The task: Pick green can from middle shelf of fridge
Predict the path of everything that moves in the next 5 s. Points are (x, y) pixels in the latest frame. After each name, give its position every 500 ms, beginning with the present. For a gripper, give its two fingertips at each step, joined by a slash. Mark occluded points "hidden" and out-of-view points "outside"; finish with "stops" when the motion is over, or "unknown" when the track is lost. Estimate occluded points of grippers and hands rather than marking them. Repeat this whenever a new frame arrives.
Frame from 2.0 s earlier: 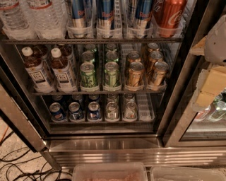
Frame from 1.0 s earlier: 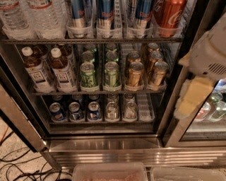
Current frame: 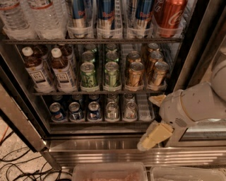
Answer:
robot gripper: (140, 148)/(149, 99) (127, 144)/(138, 93) (123, 144)/(133, 91) (112, 137)/(132, 87) (101, 130)/(131, 84) (95, 125)/(128, 81) (89, 119)/(125, 77) (84, 122)/(122, 84) (77, 127)/(118, 89) (87, 117)/(132, 86) (93, 113)/(138, 88)

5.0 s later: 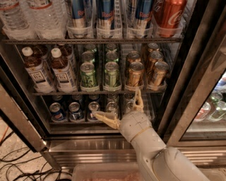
robot gripper: (93, 113)/(138, 88) (93, 112)/(138, 88) (94, 110)/(140, 88) (95, 108)/(142, 88) (96, 107)/(142, 88) (97, 107)/(142, 88) (102, 101)/(136, 89) (110, 96)/(127, 90) (106, 98)/(131, 89) (108, 96)/(128, 89) (106, 96)/(127, 88)

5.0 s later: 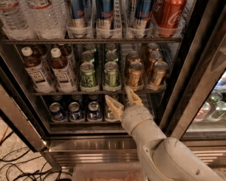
green can: (112, 75) (112, 75) (112, 75) (112, 75) (112, 75) (112, 75) (112, 75) (112, 75) (111, 74) (111, 70) (110, 68)
robot gripper: (106, 96)/(127, 88) (105, 93)/(128, 84) (105, 89)/(126, 80) (104, 85)/(125, 76) (103, 83)/(124, 74) (102, 80)/(123, 72) (101, 78)/(121, 70) (101, 76)/(121, 70) (101, 75)/(121, 69) (101, 72)/(121, 66) (99, 71)/(120, 63)

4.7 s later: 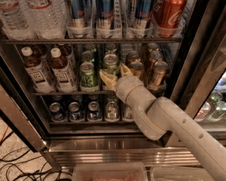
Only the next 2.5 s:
green can: (111, 68) (109, 68) (104, 75) (102, 84) (104, 87) (105, 89)
robot gripper: (100, 70)/(121, 63) (98, 72)/(119, 62) (94, 82)/(114, 69) (93, 93)/(111, 77) (95, 96)/(113, 79) (96, 98)/(114, 80)

